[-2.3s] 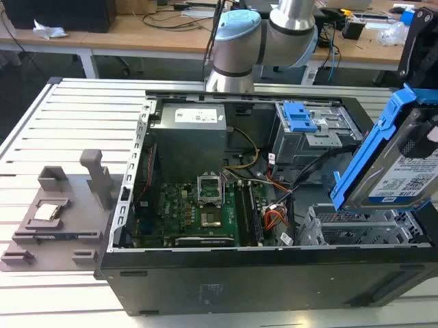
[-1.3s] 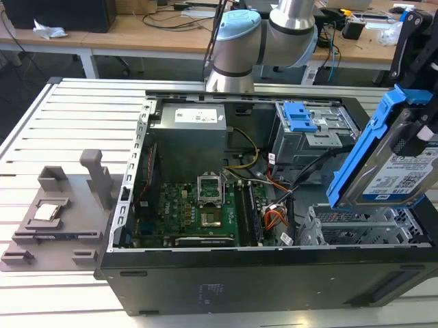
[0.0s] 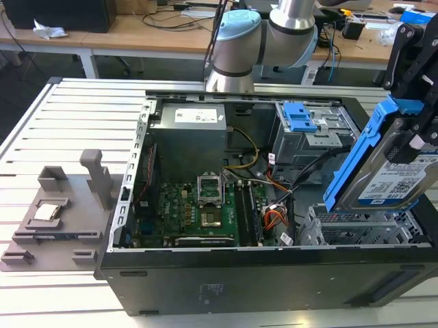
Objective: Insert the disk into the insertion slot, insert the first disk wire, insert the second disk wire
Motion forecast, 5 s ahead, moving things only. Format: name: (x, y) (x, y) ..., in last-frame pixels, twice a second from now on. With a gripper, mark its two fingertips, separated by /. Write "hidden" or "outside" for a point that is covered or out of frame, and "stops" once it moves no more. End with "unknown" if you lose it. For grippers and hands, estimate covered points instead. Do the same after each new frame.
hard disk in blue caddy: (399, 159) (398, 160) (396, 162) (394, 165) (392, 168) (390, 171) (387, 172) (387, 171) (386, 172) (384, 174) (381, 178)
gripper: (385, 139)/(398, 157) (384, 140)/(397, 158) (383, 142)/(396, 160) (382, 144)/(394, 162) (380, 147)/(392, 165) (377, 152)/(388, 170) (375, 153)/(386, 171) (374, 152)/(385, 169) (373, 154)/(384, 171) (371, 155)/(382, 172) (369, 157)/(379, 174)

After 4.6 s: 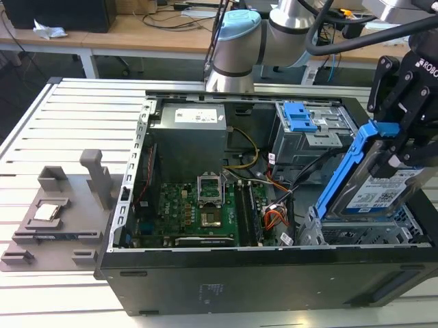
hard disk in blue caddy: (383, 175) (380, 179) (377, 183) (375, 187) (372, 192) (371, 193) (367, 200) (346, 230) (342, 236) stops
gripper: (370, 155)/(381, 172) (368, 158)/(378, 175) (364, 164)/(374, 181) (361, 169)/(370, 186) (358, 174)/(367, 191) (356, 177)/(365, 193) (356, 177)/(365, 194) (355, 174)/(366, 196) (355, 176)/(365, 195) (360, 185)/(360, 186) (360, 185)/(360, 186)

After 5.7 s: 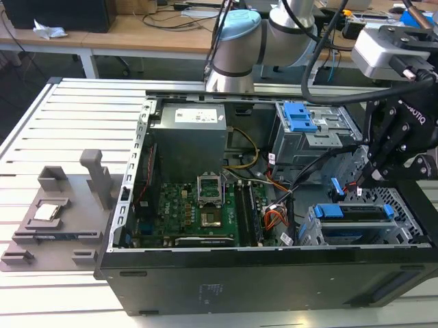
gripper: (365, 183)/(365, 184) (372, 182)/(373, 182) (371, 187)/(371, 187) (377, 190)/(377, 190) (378, 192)/(378, 192) (378, 192)/(378, 192) (378, 192)/(378, 192) (377, 191)/(379, 194) (374, 185)/(381, 197) (374, 180)/(381, 192) (375, 177)/(382, 188)

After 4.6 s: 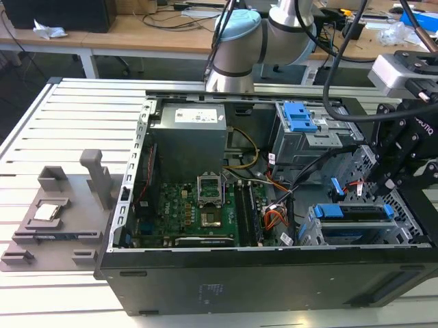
red disk power wire with black connector: (366, 182) (366, 182) (366, 182) (366, 182) (366, 182) (367, 182) (367, 182) (366, 181) (363, 180) (359, 180) (353, 180)
gripper: (374, 179)/(381, 191) (376, 175)/(383, 186) (380, 171)/(387, 182) (383, 172)/(391, 182) (384, 175)/(392, 185) (386, 178)/(390, 183) (386, 179)/(389, 182) (387, 177)/(390, 181) (387, 176)/(389, 179) (374, 176)/(376, 180) (367, 176)/(370, 180)

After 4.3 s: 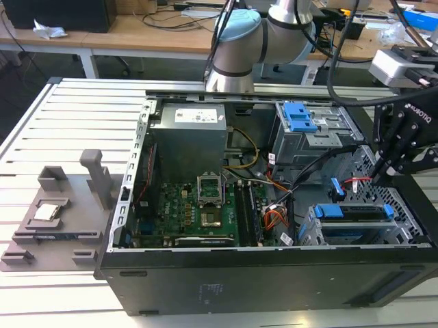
red disk power wire with black connector: (361, 180) (355, 180) (349, 180) (342, 180) (338, 181) (339, 184) (340, 188) (341, 191) stops
gripper: (378, 176)/(380, 180) (368, 176)/(371, 180) (367, 176)/(370, 180) (360, 177)/(362, 180) (349, 177)/(351, 180) (349, 177)/(351, 181) (353, 185)/(355, 189) (357, 193)/(359, 197) stops

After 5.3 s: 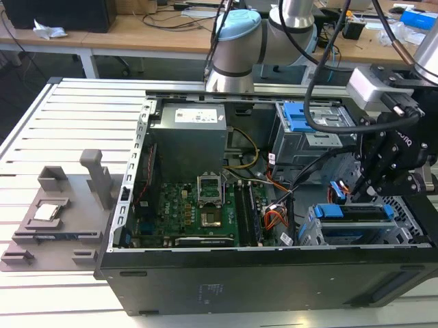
gripper: (361, 194)/(364, 198) (363, 197)/(365, 201) (367, 198)/(369, 202) (368, 199)/(370, 203) (369, 199)/(371, 203) (369, 199)/(372, 203) (371, 198)/(373, 202) (371, 199)/(373, 203) (369, 201)/(371, 205) stops

